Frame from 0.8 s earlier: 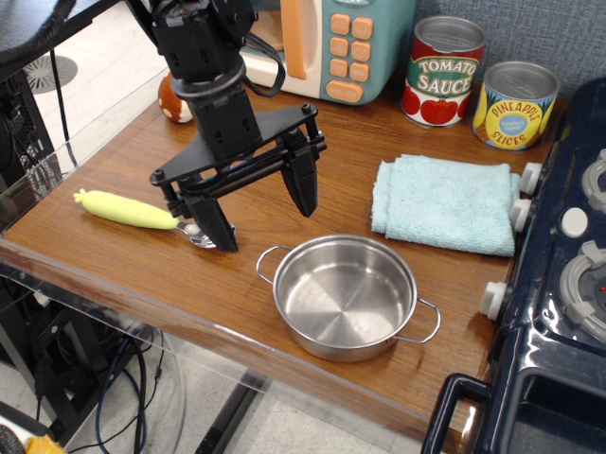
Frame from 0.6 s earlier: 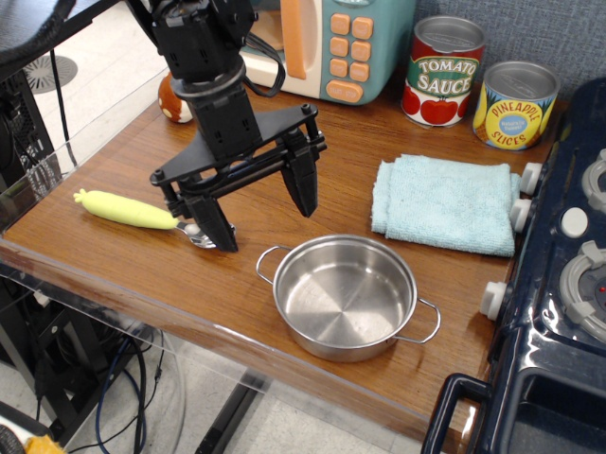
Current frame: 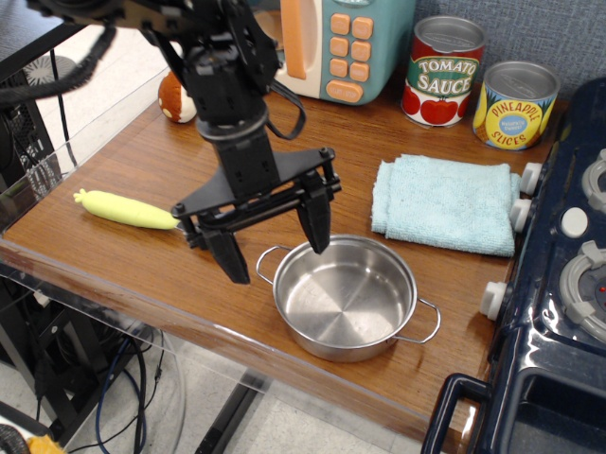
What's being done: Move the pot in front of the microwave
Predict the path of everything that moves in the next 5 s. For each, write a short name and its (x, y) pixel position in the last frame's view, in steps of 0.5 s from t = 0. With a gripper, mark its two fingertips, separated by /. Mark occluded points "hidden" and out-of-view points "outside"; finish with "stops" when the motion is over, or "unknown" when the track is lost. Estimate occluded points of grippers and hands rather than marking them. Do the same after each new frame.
steel pot with two handles: (346, 297) (346, 297) (347, 292) (350, 278) (341, 228) (317, 123) (293, 109) (278, 119) (286, 129) stops
black robot gripper: (241, 282)/(320, 252) (260, 311)/(327, 291) (274, 323)/(325, 311) (280, 311)/(311, 301) (278, 265)/(295, 256) (262, 167)/(277, 158) (246, 149)/(259, 140) (237, 153)/(249, 145) (245, 165)/(262, 152) (237, 173)/(277, 148) (229, 155)/(278, 122)

